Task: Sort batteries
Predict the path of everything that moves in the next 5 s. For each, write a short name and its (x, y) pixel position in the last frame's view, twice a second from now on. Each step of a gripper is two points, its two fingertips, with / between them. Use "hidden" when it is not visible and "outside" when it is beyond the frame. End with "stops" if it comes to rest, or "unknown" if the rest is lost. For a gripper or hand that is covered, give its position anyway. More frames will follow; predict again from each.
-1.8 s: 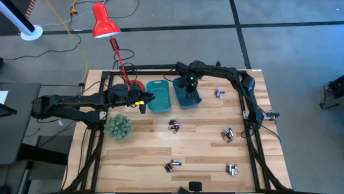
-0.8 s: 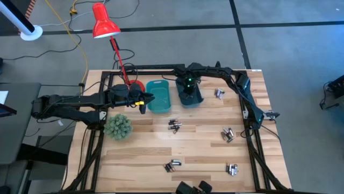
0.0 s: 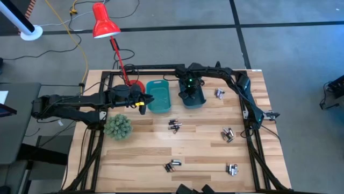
silver battery: (192, 96) (192, 95) (192, 93) (193, 89) (196, 87) stops
robot's right gripper: (192, 97)/(192, 96) (189, 92)/(191, 90) (194, 88)/(197, 85) (214, 85)/(217, 83) (222, 91)/(224, 89) (219, 88)/(221, 86) (220, 91)/(223, 89) (222, 90)/(224, 89) stops

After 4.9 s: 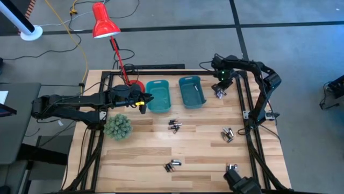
silver battery: (221, 91) (222, 92) (224, 93) (214, 88) (204, 83) (193, 94) stops
robot's left gripper: (152, 95)/(154, 97) (152, 95)/(154, 97) (152, 95)/(154, 97) (152, 95)/(154, 97) (152, 95)/(154, 97) (152, 95)/(154, 98) (152, 95)/(154, 98) (151, 95)/(154, 100) (151, 95)/(154, 100) (152, 101)/(154, 107) (168, 114)/(170, 120)
robot's right gripper: (224, 91)/(226, 89) (223, 95)/(225, 93) (224, 94)/(224, 94) (224, 87)/(224, 87) (198, 84)/(198, 83) (192, 94)/(193, 93) (190, 94)/(192, 93) (189, 95)/(193, 92) (189, 90)/(193, 86) (202, 92)/(206, 88) (213, 101)/(217, 97)

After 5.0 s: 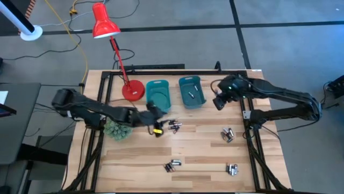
black and copper battery: (176, 130) (176, 130) (176, 130) (176, 130) (181, 130) (187, 131) (193, 131) (201, 132) (208, 133) (214, 133) (218, 133)
robot's left gripper: (168, 114)/(170, 120) (173, 129)/(177, 134) (171, 131)/(176, 136) (172, 132)/(176, 137) (172, 131)/(176, 136) (176, 131)/(180, 135) (179, 130)/(183, 134) (178, 130)/(182, 136) (170, 130)/(172, 135) (171, 127)/(172, 131) (172, 126)/(172, 130)
robot's right gripper: (213, 101)/(217, 97) (215, 107)/(219, 102) stops

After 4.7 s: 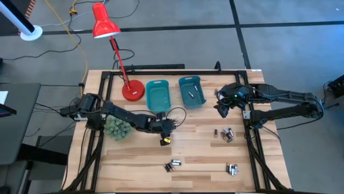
robot's left gripper: (172, 127)/(172, 131) (172, 126)/(172, 130) (172, 129)/(173, 133) (173, 136)/(173, 137) (174, 133)/(174, 134) (154, 97)/(155, 98) (154, 97)/(155, 98) (157, 98)/(158, 99) (157, 97)/(158, 100) (162, 90)/(163, 94) (174, 104)/(175, 108)
robot's right gripper: (214, 107)/(217, 103) (213, 107)/(216, 103) (213, 107)/(217, 103) (213, 107)/(217, 103) (214, 107)/(217, 103) (213, 107)/(216, 103) (213, 104)/(217, 101) (214, 98)/(219, 96) (215, 96)/(220, 94) (215, 96)/(220, 94) (219, 99)/(224, 97)

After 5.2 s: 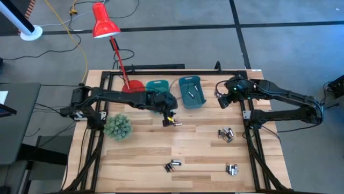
black and copper battery: (172, 123) hidden hidden hidden hidden hidden hidden hidden hidden (175, 103) (164, 99)
silver battery: (178, 124) (178, 124) (178, 124) (178, 124) (178, 124) (178, 125) (181, 125) (186, 125) (191, 124) (195, 124) (199, 123)
robot's left gripper: (175, 110)/(176, 114) (175, 117)/(176, 121) (176, 114)/(176, 118) (177, 118)/(177, 121) (175, 118)/(175, 122) (175, 122)/(175, 125) (175, 126)/(175, 129) (174, 127)/(174, 128) (177, 123)/(177, 124) (175, 100)/(175, 101) (165, 99)/(165, 100)

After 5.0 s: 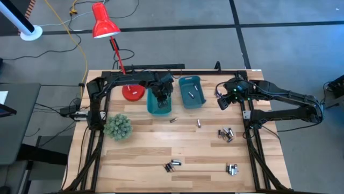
black and copper battery: (164, 99) (161, 94) (160, 93) (159, 93) (157, 93) (156, 94) hidden (156, 94) stops
silver battery: (199, 123) (202, 123) (205, 123) (208, 122) stops
robot's left gripper: (165, 99)/(165, 100) (162, 96)/(162, 97) (162, 88)/(162, 89) (161, 92)/(161, 94) (161, 89)/(162, 92) (164, 86)/(165, 90) (169, 99)/(171, 102) (167, 118)/(170, 122) (172, 123)/(174, 128) (172, 123)/(174, 128) (169, 126)/(172, 130)
robot's right gripper: (217, 101)/(222, 97) (216, 99)/(220, 97) (214, 97)/(219, 96) (214, 97)/(219, 95) (215, 97)/(219, 95) (218, 101)/(223, 98) (219, 107)/(223, 103) (218, 112)/(222, 108) (219, 115)/(222, 110) stops

